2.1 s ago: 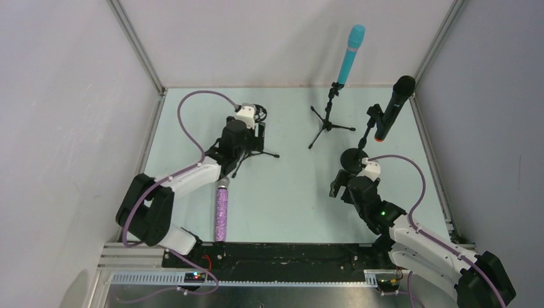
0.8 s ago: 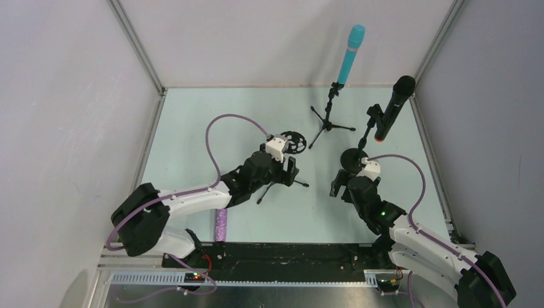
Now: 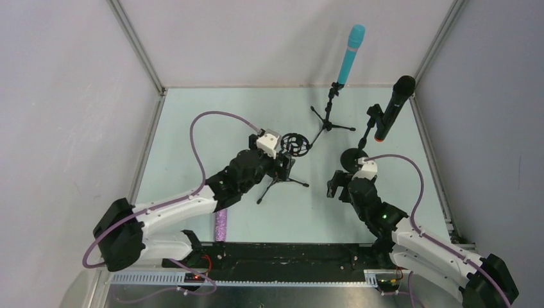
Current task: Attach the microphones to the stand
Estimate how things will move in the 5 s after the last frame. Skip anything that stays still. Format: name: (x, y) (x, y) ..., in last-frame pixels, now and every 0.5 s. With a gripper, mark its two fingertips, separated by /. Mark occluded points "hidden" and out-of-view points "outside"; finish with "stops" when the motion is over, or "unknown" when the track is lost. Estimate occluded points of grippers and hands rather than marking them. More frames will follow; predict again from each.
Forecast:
purple glitter microphone: (222, 209) (222, 209) (222, 209) (222, 209) (222, 209) (222, 209) (222, 209) (222, 209) (222, 209) (226, 209) (233, 185)
robot's left gripper: (272, 147)/(294, 159) (256, 131)/(280, 146) (226, 156)/(251, 158) (223, 174)/(247, 172) (225, 164)/(249, 161) (237, 151)/(261, 149) (224, 163)/(248, 161) (211, 190)/(235, 187) (215, 195)/(234, 193) (222, 193)/(232, 193) (231, 165)/(241, 166)
robot's right gripper: (328, 182)/(351, 184) (310, 182)/(332, 178) (301, 155)/(324, 151) (302, 154)/(325, 149) (302, 156)/(325, 152) (309, 160)/(333, 156) (307, 163)/(331, 158) (305, 166)/(328, 160) (305, 166)/(328, 161) (305, 166)/(328, 160) (305, 160)/(328, 153)

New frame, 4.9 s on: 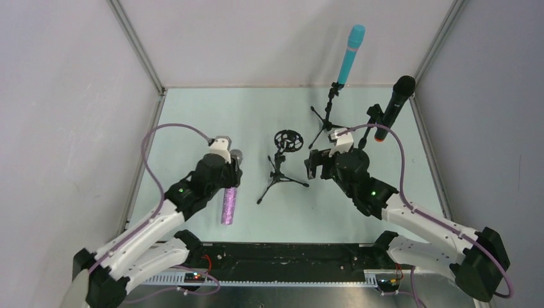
purple glitter microphone: (231, 187) (244, 167) (262, 164) (264, 163) (264, 163) (267, 162) (278, 151) (293, 133) (295, 114) (295, 104) (295, 102)
robot's left gripper: (230, 171)/(241, 171) (245, 149)/(253, 153) (265, 145)/(270, 150) (270, 145)/(274, 151) (270, 145)/(274, 151) (259, 139)/(271, 150) (241, 148)/(257, 151) (232, 166)/(249, 160) (230, 171)/(247, 165) stops
robot's right gripper: (306, 161)/(329, 155) (295, 166)/(313, 152) (277, 180)/(286, 160) (264, 177)/(266, 161) (255, 171)/(255, 163) (256, 171)/(257, 163) (268, 158)/(272, 151) (282, 139)/(288, 131) (288, 115)/(296, 109) (285, 105)/(293, 99) (285, 104)/(295, 99)

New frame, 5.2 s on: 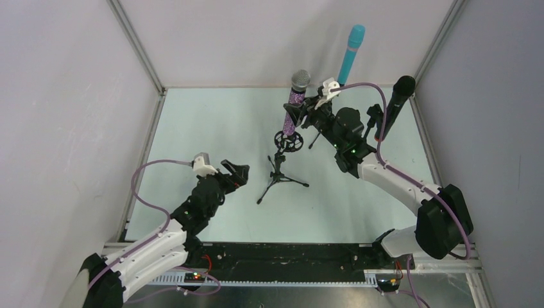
purple glitter microphone: (295, 102) (294, 106) (296, 108) (298, 111) (298, 114) (297, 116) (295, 119) (292, 125) (292, 128) (292, 139) (292, 140)
robot's left gripper: (229, 174)/(247, 165) (229, 175)/(246, 166) (230, 177)/(247, 168) (231, 177)/(249, 169) (231, 177)/(249, 169) (231, 178)/(249, 170) (231, 178)/(249, 169) (231, 169)/(249, 162) (228, 162)/(248, 158) stops
robot's right gripper: (285, 104)/(295, 99) (285, 108)/(294, 103) (286, 109)/(295, 104) (287, 113)/(296, 108) (286, 118)/(294, 112) (288, 120)/(296, 114) (286, 124)/(294, 119) (285, 127)/(293, 122) (284, 129)/(292, 124) (281, 130)/(296, 120) (280, 132)/(296, 120)

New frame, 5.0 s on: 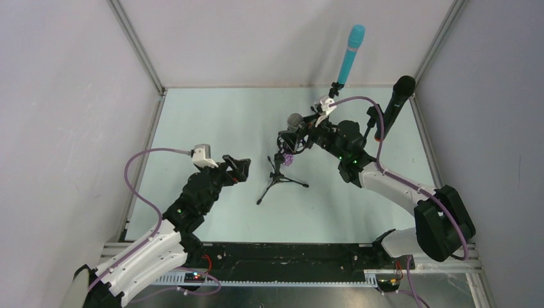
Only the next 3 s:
robot's left gripper: (228, 162)/(248, 159) (229, 163)/(249, 159) (229, 165)/(249, 162) (223, 173)/(246, 170) (209, 166)/(234, 166) (200, 163)/(225, 163) (187, 159)/(212, 157)
robot's right gripper: (280, 132)/(296, 120) (281, 129)/(298, 117) (287, 128)/(306, 117) (299, 140)/(319, 131) (314, 171)/(334, 162) (326, 170)/(349, 164) (347, 161)/(372, 159)

